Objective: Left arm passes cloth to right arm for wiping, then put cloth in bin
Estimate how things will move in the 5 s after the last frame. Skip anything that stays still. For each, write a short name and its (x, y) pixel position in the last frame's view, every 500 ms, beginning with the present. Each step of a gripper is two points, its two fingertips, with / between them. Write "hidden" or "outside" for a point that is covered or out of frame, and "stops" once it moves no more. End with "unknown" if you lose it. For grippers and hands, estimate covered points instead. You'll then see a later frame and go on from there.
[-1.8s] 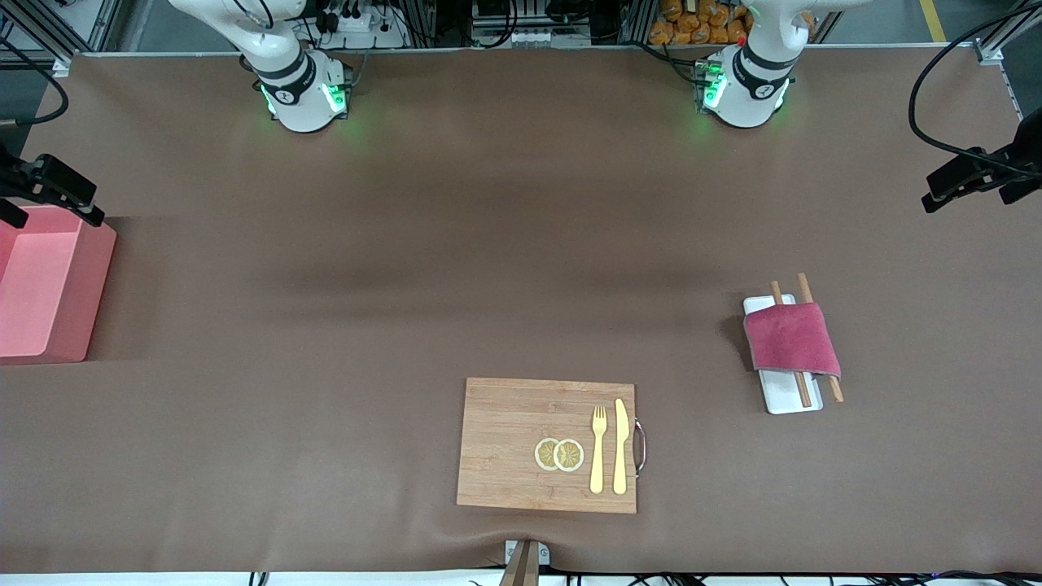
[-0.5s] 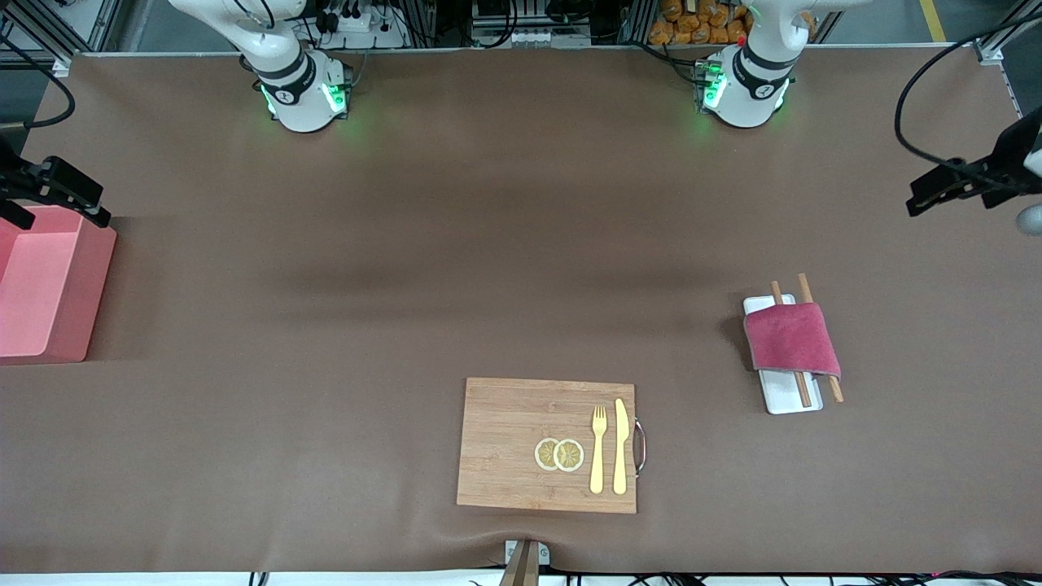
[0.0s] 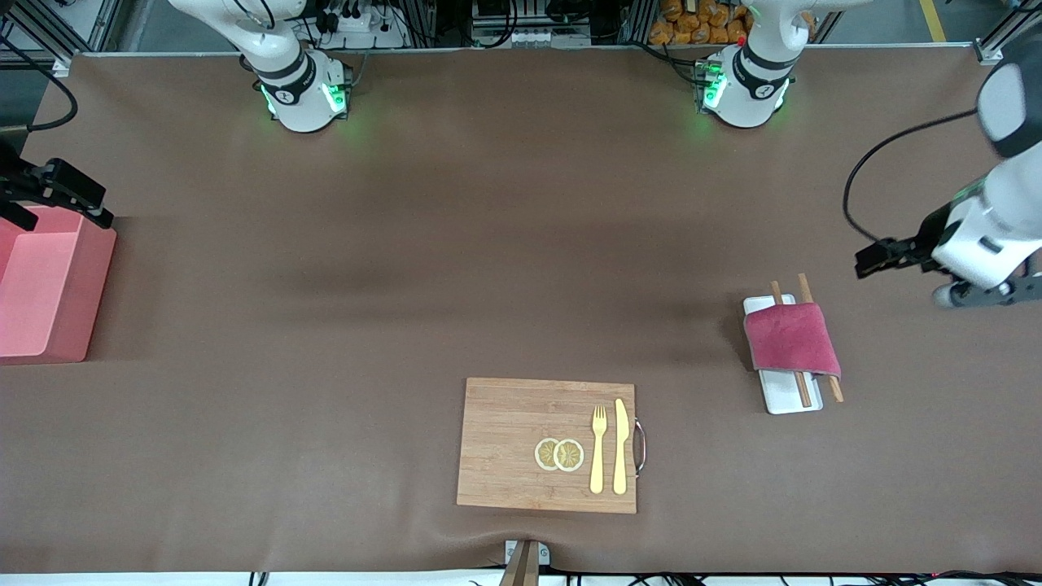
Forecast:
pink cloth: (791, 339) (791, 339) (791, 339) (791, 339) (792, 339) (792, 337) (765, 331) (631, 318) (515, 307) (447, 295) (432, 283)
robot's left gripper: (861, 273)/(920, 267) (814, 323)/(864, 317) (811, 328)/(842, 324) (807, 329)/(834, 325) (812, 331)/(828, 329) (821, 332)/(823, 332) (777, 315)/(780, 315) (626, 288)/(628, 288) (513, 297)/(514, 296) (447, 281)/(448, 280) (431, 268)/(432, 266)
robot's right gripper: (38, 225)/(108, 223) (41, 226)/(110, 223) (47, 227)/(116, 224) (48, 227)/(117, 224) (49, 227)/(118, 225) (49, 227)/(118, 225) (47, 227)/(115, 225) (46, 226)/(115, 224) (141, 203)/(187, 218) (292, 222)/(320, 260) (366, 249)/(385, 296)

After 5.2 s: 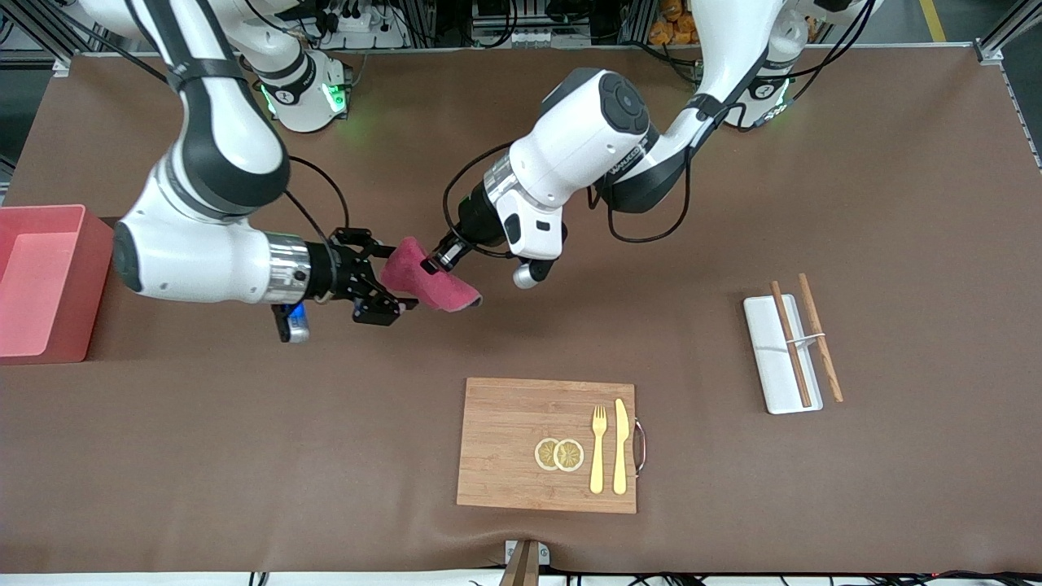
pink cloth: (427, 278) (435, 281) (428, 287) (385, 317) (316, 343) (195, 348) (156, 356) (211, 363) (320, 346) (358, 326) (175, 311)
robot's left gripper: (426, 268)/(427, 266) (426, 274)/(426, 273) (421, 277)/(426, 269) (493, 276)/(518, 238) (684, 280)/(722, 247) (844, 284)/(896, 265) (899, 253)/(962, 239) (889, 238)/(956, 226) (896, 229)/(964, 215) stops
robot's right gripper: (398, 254)/(415, 302) (426, 272)/(434, 295) (424, 287)/(424, 288) (381, 314)/(381, 314) (307, 343)/(308, 344) (176, 350)/(178, 350) (101, 360)/(103, 359) (202, 365)/(203, 365) (315, 350)/(316, 350) (349, 328)/(350, 329) (156, 313)/(158, 312)

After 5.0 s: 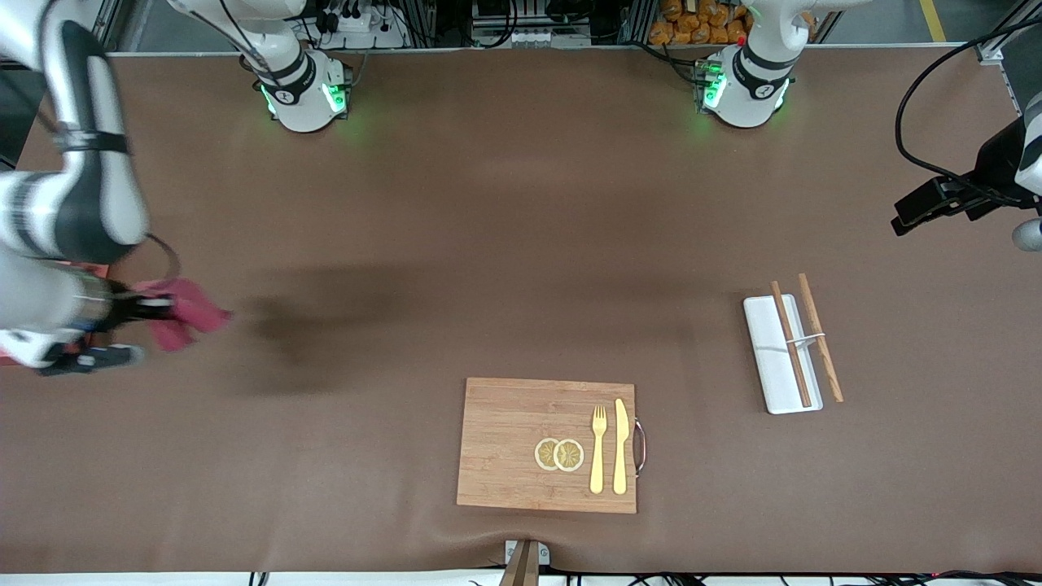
pink cloth: (182, 313) (40, 288) (7, 295) (16, 327) stops
robot's left gripper: (898, 230)/(964, 215) (896, 229)/(963, 215) (901, 228)/(966, 212) (885, 226)/(951, 213) (862, 223)/(930, 212) (862, 221)/(929, 210) (867, 221)/(934, 210) (874, 220)/(941, 208) (880, 220)/(947, 207) (887, 212)/(955, 199) (881, 202)/(948, 189)
robot's right gripper: (167, 314)/(168, 313) outside outside outside outside outside/(25, 308) (61, 321)/(117, 306) (102, 279)/(159, 279) (58, 219)/(120, 220) stops

